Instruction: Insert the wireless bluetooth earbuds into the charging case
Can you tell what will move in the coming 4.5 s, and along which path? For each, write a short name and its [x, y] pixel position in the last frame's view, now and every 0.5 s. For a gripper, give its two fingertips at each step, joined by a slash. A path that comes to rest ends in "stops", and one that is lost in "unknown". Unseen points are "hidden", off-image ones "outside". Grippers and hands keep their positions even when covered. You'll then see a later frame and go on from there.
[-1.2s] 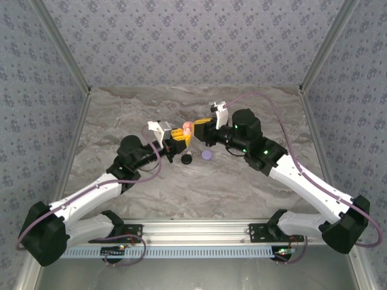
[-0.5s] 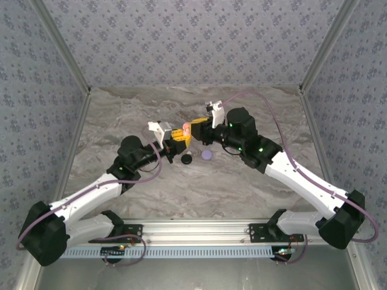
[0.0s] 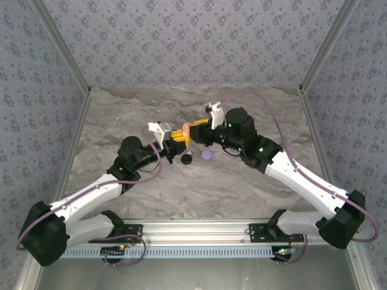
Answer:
pink round charging case: [187, 130] [187, 130] [187, 130] [189, 132] [188, 132] [188, 134] [189, 137] [190, 140] stops
robot's left gripper: [188, 134]/[190, 137] [188, 135]/[189, 137] [188, 135]/[190, 138] [187, 135]/[189, 138] [180, 134]/[183, 135] [188, 138]/[191, 138] [185, 142]/[192, 142] [167, 133]/[181, 136] [129, 135]/[152, 137] [114, 140]/[137, 138]
robot's right gripper: [188, 127]/[195, 124] [190, 122]/[205, 114] [178, 137]/[188, 128] [183, 137]/[194, 126] [222, 128]/[245, 123] [232, 134]/[255, 132] [237, 135]/[260, 134] [257, 133]/[281, 136] [266, 150]/[287, 155] [257, 142]/[277, 143]

